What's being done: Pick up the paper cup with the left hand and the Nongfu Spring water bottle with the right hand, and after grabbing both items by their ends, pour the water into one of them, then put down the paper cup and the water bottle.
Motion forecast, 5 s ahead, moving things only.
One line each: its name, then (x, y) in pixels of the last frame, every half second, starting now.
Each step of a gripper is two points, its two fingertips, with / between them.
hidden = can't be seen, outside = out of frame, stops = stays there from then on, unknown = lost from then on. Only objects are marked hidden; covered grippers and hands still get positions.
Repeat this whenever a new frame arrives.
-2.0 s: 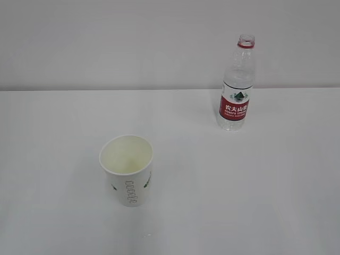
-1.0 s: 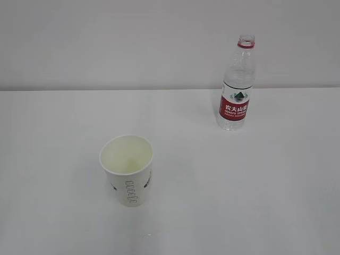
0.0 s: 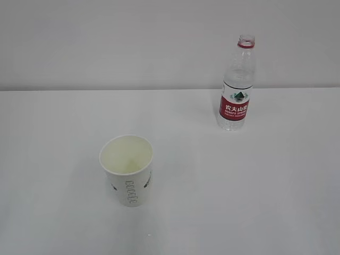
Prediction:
robot's right gripper: outside outside outside outside outside outside outside outside outside outside (333, 17)/outside

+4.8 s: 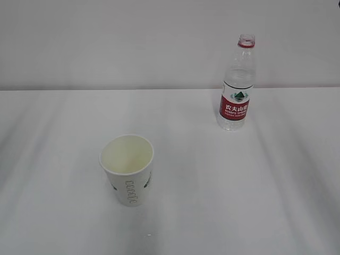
robot's left gripper: outside outside outside/(1, 95) (11, 133)/(41, 141) (48, 175)/(71, 193) (65, 188)/(83, 213) (69, 198)/(86, 224) (65, 191)/(87, 219) (81, 181)/(102, 206) (91, 168)/(110, 194) (98, 165)/(116, 193)
robot's right gripper: outside (316, 36)/outside (301, 88)/(334, 82) (294, 123)/(326, 116) (286, 130)/(316, 121) (278, 136)/(307, 124) (278, 142)/(307, 130) (278, 143)/(307, 132) (275, 145)/(303, 132) stops

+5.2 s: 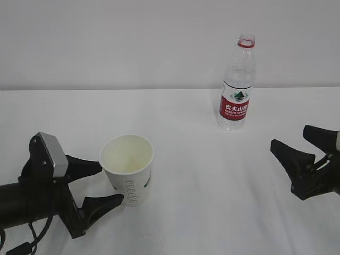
white paper cup: (127, 169) (130, 166) (130, 165) (133, 161) (138, 160) (139, 157) (133, 153) (113, 143) (83, 130) (57, 121) (46, 122)
robot's left gripper: (102, 170)/(119, 198) (107, 163)/(123, 190) (116, 163)/(131, 192) (122, 169)/(137, 197) (137, 158)/(151, 186) (138, 163)/(150, 187) (135, 160)/(148, 183) (115, 146)/(132, 167) (89, 135)/(110, 155) (60, 131)/(85, 148) (48, 133)/(74, 146)

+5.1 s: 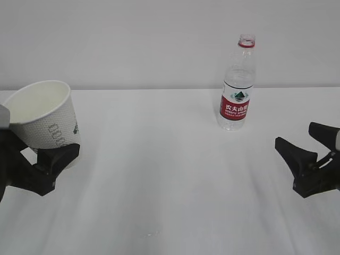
white paper cup: (45, 122) (44, 122) (47, 124) (48, 129) (49, 131) (49, 131) (49, 131) (49, 131) (49, 129) (51, 129) (54, 131)
robot's left gripper: (48, 133)/(74, 146) (47, 133)/(74, 146) (50, 133)/(76, 148) (52, 139)/(77, 155) (52, 140)/(77, 156) (52, 140)/(77, 156) (52, 140)/(77, 156) (52, 139)/(77, 155) (53, 138)/(77, 153) (53, 138)/(77, 153) (56, 139)/(79, 156)
robot's right gripper: (280, 143)/(309, 130) (264, 158)/(294, 143) (252, 140)/(280, 127) (243, 133)/(270, 122) (236, 126)/(261, 117) (231, 116)/(254, 108) (224, 112)/(244, 105) (221, 107)/(241, 99) (219, 111)/(238, 103) stops

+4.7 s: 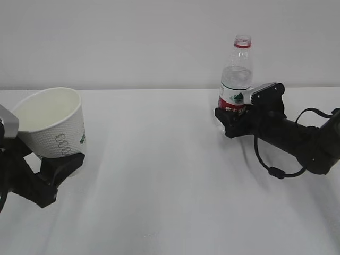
white paper cup: (52, 130) (57, 132) (62, 131) (68, 136) (75, 144) (82, 153) (99, 162) (127, 167) (155, 164) (171, 161) (176, 150)
clear water bottle with red label: (235, 87) (241, 82) (250, 78) (262, 82) (271, 95) (280, 109) (284, 115) (283, 115) (282, 116) (277, 110) (269, 92)
robot's left gripper: (55, 138)/(79, 155) (56, 139)/(80, 156) (69, 138)/(91, 157) (77, 143)/(97, 163) (87, 151)/(104, 174) (94, 159)/(108, 187) (96, 162)/(110, 190) (133, 168)/(145, 199) (153, 161)/(163, 190) (168, 170)/(176, 201) (174, 154)/(184, 184)
robot's right gripper: (219, 112)/(235, 104) (223, 110)/(240, 101) (230, 108)/(248, 99) (238, 117)/(258, 106) (248, 134)/(269, 122) (253, 154)/(274, 141) (253, 154)/(274, 141) (252, 155)/(273, 142) (251, 156)/(272, 142) (250, 158)/(270, 143) (243, 137)/(263, 120)

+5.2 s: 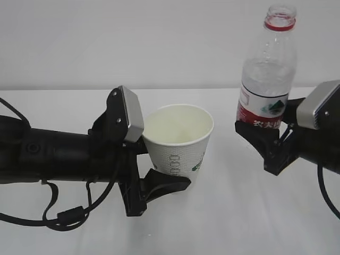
white paper cup: (177, 146) (178, 145) (181, 126) (176, 114) (173, 87) (177, 93) (181, 97) (182, 99) stops
clear water bottle with red label: (266, 85) (251, 61) (245, 49) (247, 32) (246, 13) (246, 4) (244, 11) (242, 15) (241, 19) (239, 24) (238, 27)
robot's left gripper: (175, 152)/(185, 181) (177, 152)/(187, 180) (180, 135)/(191, 162) (174, 122)/(187, 147) (171, 98)/(187, 120) (175, 104)/(190, 128) (180, 107)/(193, 133) (180, 108)/(192, 135) stops
robot's right gripper: (239, 124)/(258, 106) (234, 101)/(251, 78) (239, 87)/(254, 59) (244, 68)/(258, 38) (244, 49)/(259, 17) (248, 35)/(261, 0) (250, 36)/(262, 1) (251, 36)/(261, 1) stops

